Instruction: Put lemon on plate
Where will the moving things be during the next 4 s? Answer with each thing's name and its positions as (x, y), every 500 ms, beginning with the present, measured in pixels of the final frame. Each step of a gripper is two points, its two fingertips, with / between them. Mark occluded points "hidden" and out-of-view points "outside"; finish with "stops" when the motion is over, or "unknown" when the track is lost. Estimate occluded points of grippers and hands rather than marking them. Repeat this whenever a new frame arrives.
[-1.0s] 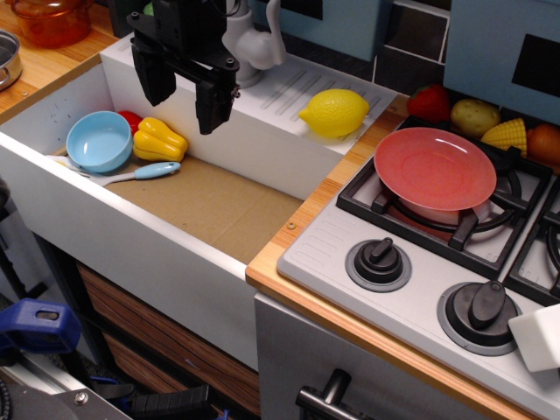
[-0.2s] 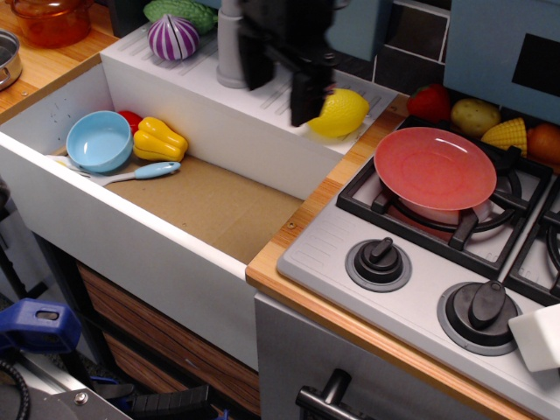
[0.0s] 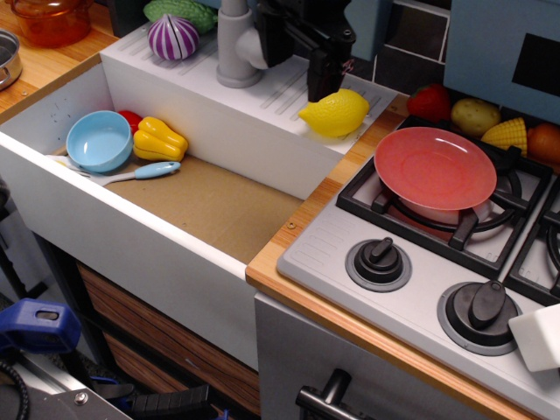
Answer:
yellow lemon: (335, 113) (335, 113) (335, 113) (336, 113) (342, 111) (336, 89) (404, 73) (423, 124) (437, 154)
black robot gripper: (275, 64)/(320, 99) (323, 58)/(358, 93) (316, 66)/(346, 100) (310, 89)/(339, 122) (318, 111)/(347, 144) (310, 89)/(344, 120) (374, 73)/(421, 108) (389, 118)/(442, 152) (398, 144)/(455, 178)

